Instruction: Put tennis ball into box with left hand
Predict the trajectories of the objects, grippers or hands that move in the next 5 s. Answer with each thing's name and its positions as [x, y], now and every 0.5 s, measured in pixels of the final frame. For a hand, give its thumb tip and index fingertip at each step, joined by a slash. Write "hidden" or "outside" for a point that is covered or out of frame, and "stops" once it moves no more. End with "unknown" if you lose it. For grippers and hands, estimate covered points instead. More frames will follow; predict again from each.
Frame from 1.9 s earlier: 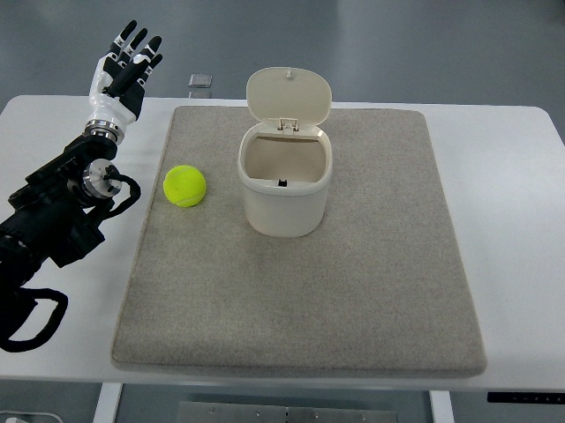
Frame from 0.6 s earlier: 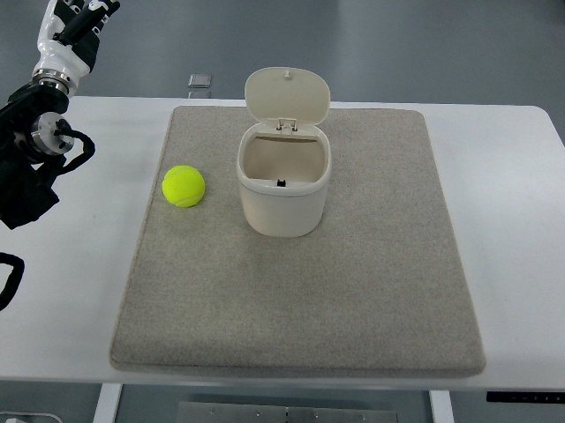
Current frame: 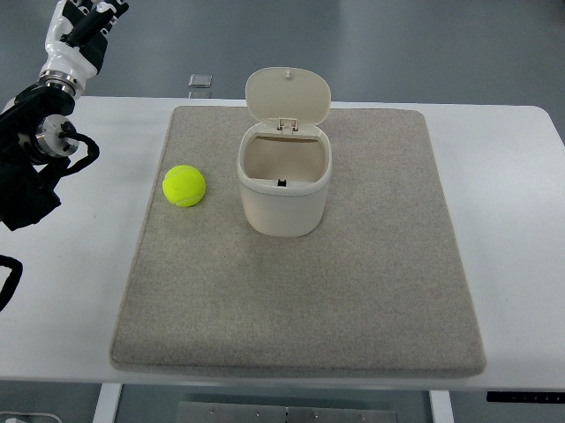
left robot hand: [113, 11]/[124, 0] [139, 43]/[150, 20] [166, 75]/[176, 41] [192, 107]/[202, 61] [182, 135]/[200, 91] [173, 162]/[198, 121] [164, 190]/[196, 150] [167, 201]/[202, 162] [168, 208]/[204, 170] stops

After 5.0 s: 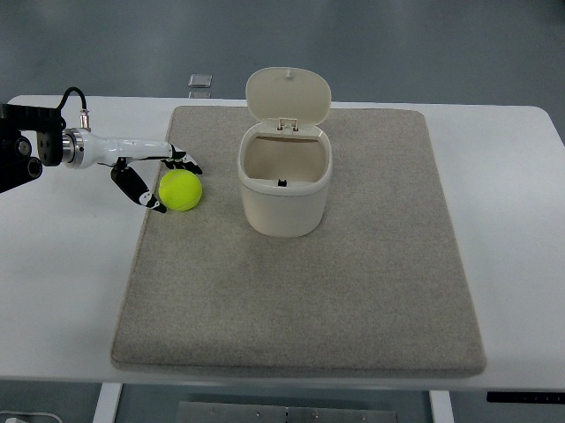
yellow tennis ball: [180, 189] [180, 189] [180, 189] [181, 189] [185, 182] [191, 142] [197, 100] hidden hidden [320, 33] [318, 92]
left robot hand: [166, 211]/[202, 173] [171, 211]/[207, 173] [175, 213]/[207, 180] [178, 213]/[207, 183] [183, 204]/[208, 175] [194, 165]/[214, 132] [204, 123]/[220, 86] outside outside [323, 60]/[358, 25] [318, 125]/[355, 73]

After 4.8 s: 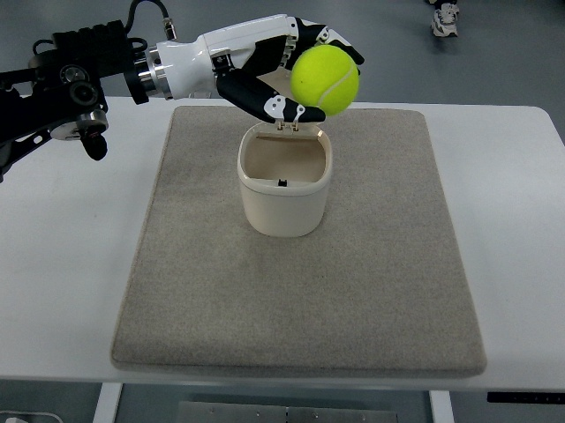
yellow tennis ball: [325, 80] [308, 107] [291, 134] [279, 138] [272, 138] [271, 134] [269, 129] [267, 125] [268, 151] [271, 173] [273, 174]
left robot hand: [325, 115]/[364, 61] [308, 139]/[343, 90] [291, 162]/[322, 120] [280, 165]/[310, 125] [273, 165]/[302, 126] [272, 160]/[300, 121] [271, 156]/[298, 116] [270, 152]/[295, 112] [269, 151]/[296, 105] [280, 154]/[311, 102] outside

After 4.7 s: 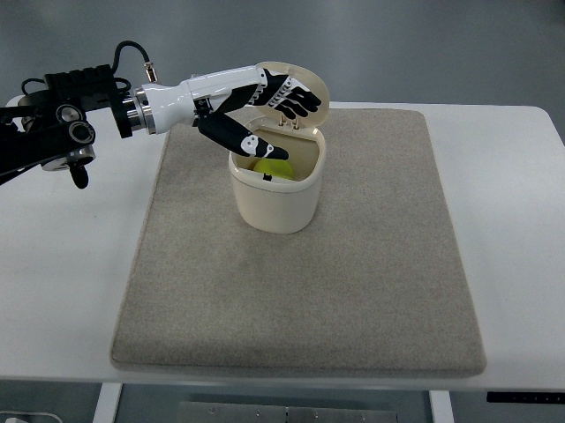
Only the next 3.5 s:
left robot hand: [288, 156]/[320, 103] outside outside outside [32, 5]/[38, 0] [71, 63]/[77, 40] [121, 60]/[129, 36] [124, 66]/[133, 42]

